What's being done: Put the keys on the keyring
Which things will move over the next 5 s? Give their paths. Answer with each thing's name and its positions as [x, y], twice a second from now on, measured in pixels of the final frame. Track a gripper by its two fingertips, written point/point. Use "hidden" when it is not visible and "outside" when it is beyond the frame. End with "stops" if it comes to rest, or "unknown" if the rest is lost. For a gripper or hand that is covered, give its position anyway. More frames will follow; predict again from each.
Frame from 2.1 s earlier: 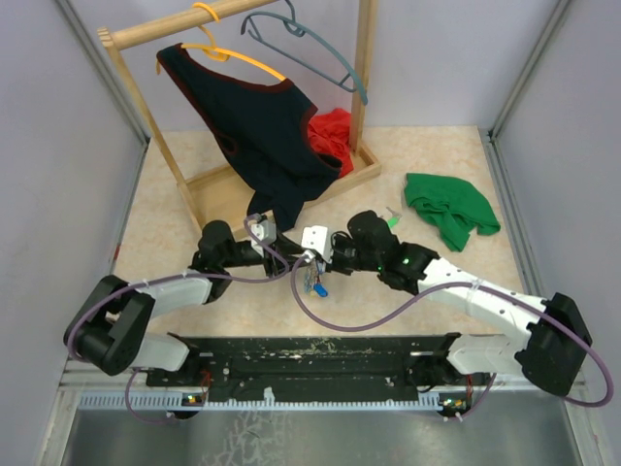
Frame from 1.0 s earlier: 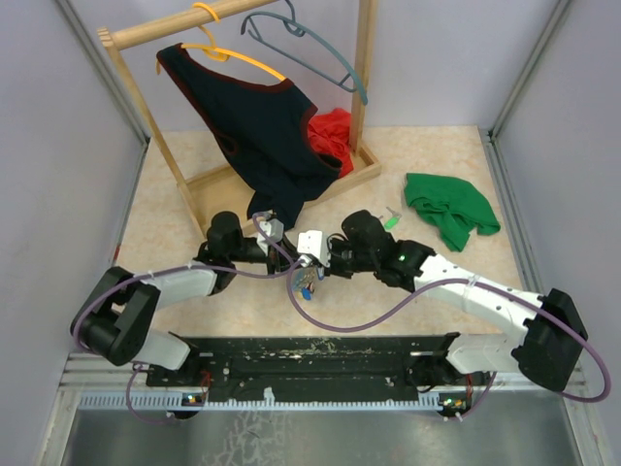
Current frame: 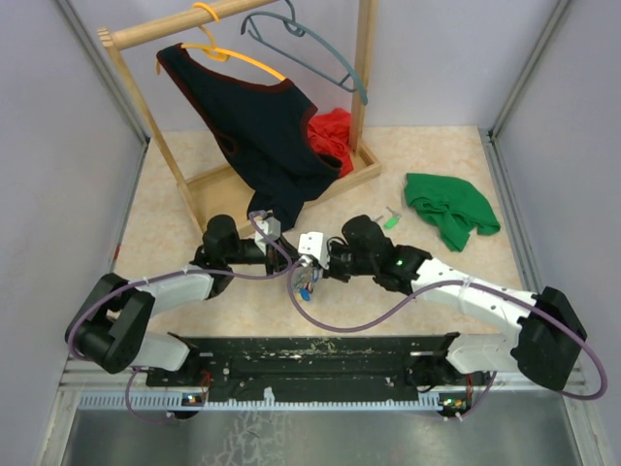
robot's right gripper: [315, 267]/[315, 267] [317, 281]/[318, 275] [324, 263]/[330, 255] [315, 255]/[321, 249] [313, 254]/[315, 251] [313, 252]/[314, 252] [319, 254]/[319, 254] [319, 252]/[320, 250] [314, 251]/[316, 249] stops

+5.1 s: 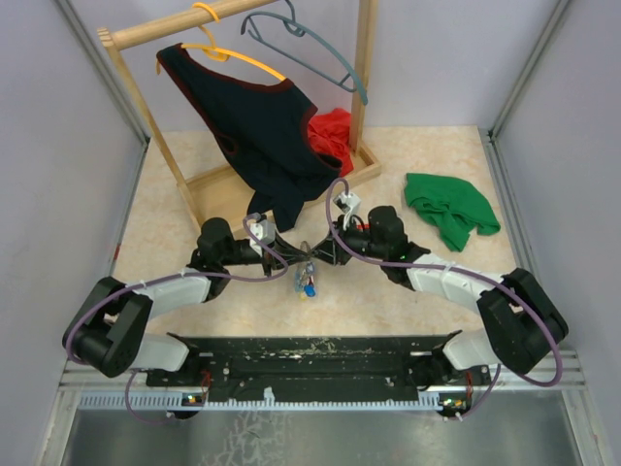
keyring with blue-tagged keys: [306, 272] [306, 272] [305, 272] [306, 272] [307, 274] [307, 274] [306, 275] [301, 284] [294, 295] stops
robot's left gripper: [309, 257]/[309, 257] [309, 257]/[309, 257] [309, 257]/[309, 257] [309, 257]/[309, 257] [309, 257]/[309, 257] [309, 258]/[309, 258] [309, 260]/[309, 260] [303, 249]/[305, 258] [298, 263]/[300, 268] [295, 278]/[298, 281] [292, 285]/[296, 287]
robot's right gripper: [310, 252]/[312, 249] [310, 256]/[312, 253] [313, 254]/[316, 252] [311, 254]/[315, 251] [309, 254]/[310, 253] [309, 255]/[310, 255] [309, 256]/[309, 256] [310, 258]/[310, 258] [318, 264]/[320, 262] [315, 286]/[320, 279] [311, 292]/[315, 284]

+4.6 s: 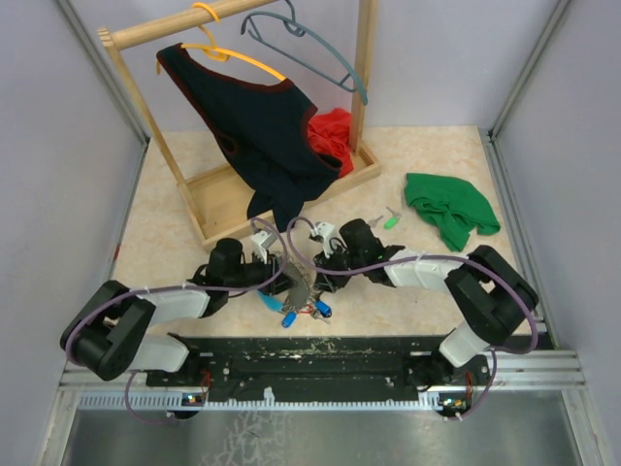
robot's left gripper: [294, 280]/[297, 283] [292, 285]/[295, 287] [292, 286]/[295, 288] [293, 286]/[297, 288] [294, 287]/[298, 289] [300, 286]/[304, 288] [308, 284]/[312, 287] [306, 285]/[311, 287] [311, 285]/[314, 287] stops
robot's right gripper: [314, 287]/[319, 281] [311, 293]/[315, 286] [310, 293]/[313, 288] [312, 291]/[314, 288] [308, 281]/[311, 278] [315, 278]/[321, 273] [327, 275]/[335, 269] [329, 276]/[338, 271] [320, 284]/[326, 279] [316, 289]/[319, 286] [315, 287]/[318, 284]

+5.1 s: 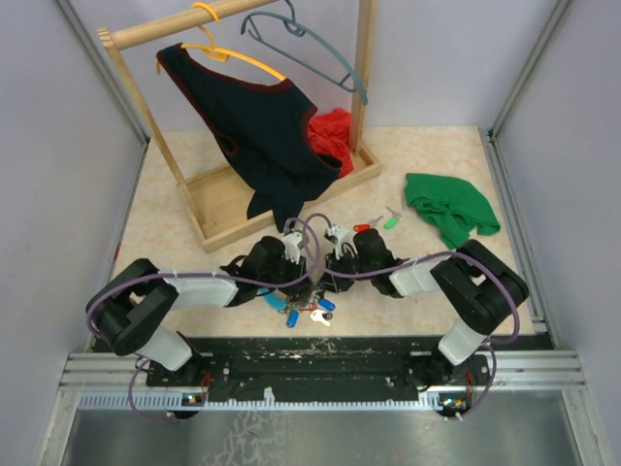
keyring with blue-tagged keys: [296, 296] [296, 296] [295, 294] [295, 291] [295, 283] [294, 278] stops
robot's left gripper: [311, 286]/[314, 287] [311, 286]/[313, 287] [310, 286]/[313, 288] [297, 273]/[299, 275] [301, 273]/[302, 276] [302, 271]/[303, 273] [303, 267]/[304, 271] [304, 265]/[305, 270] [299, 255]/[302, 263] [304, 262]/[305, 269] [304, 264]/[304, 264]
robot's right gripper: [316, 285]/[319, 283] [314, 288]/[316, 287] [314, 289]/[314, 288] [313, 276]/[314, 276] [316, 273]/[316, 273] [310, 262]/[310, 261] stops

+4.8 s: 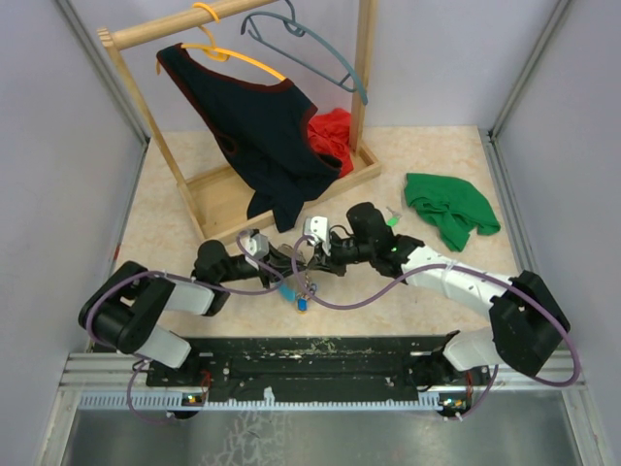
keyring with blue-tagged keys: [296, 278] [299, 274] [302, 270] [302, 277] [302, 281] [302, 285] [302, 288] [305, 289] stops
robot's left gripper: [305, 265]/[305, 266] [305, 258]/[305, 258] [300, 252]/[300, 252] [297, 261]/[297, 261] [296, 265]/[296, 265] [298, 269]/[298, 269] [298, 270]/[298, 270] [299, 272]/[299, 272] [300, 272]/[300, 272] [301, 273]/[301, 273] [296, 268]/[298, 274]
robot's right gripper: [307, 267]/[307, 266] [318, 266]/[320, 259] [316, 266]/[320, 252] [310, 265]/[314, 249] [307, 268]/[308, 257] [302, 267]/[302, 263] [310, 263]/[312, 256] [309, 266]/[311, 256] [304, 274]/[304, 264] [301, 270]/[300, 269] [303, 271]/[303, 271]

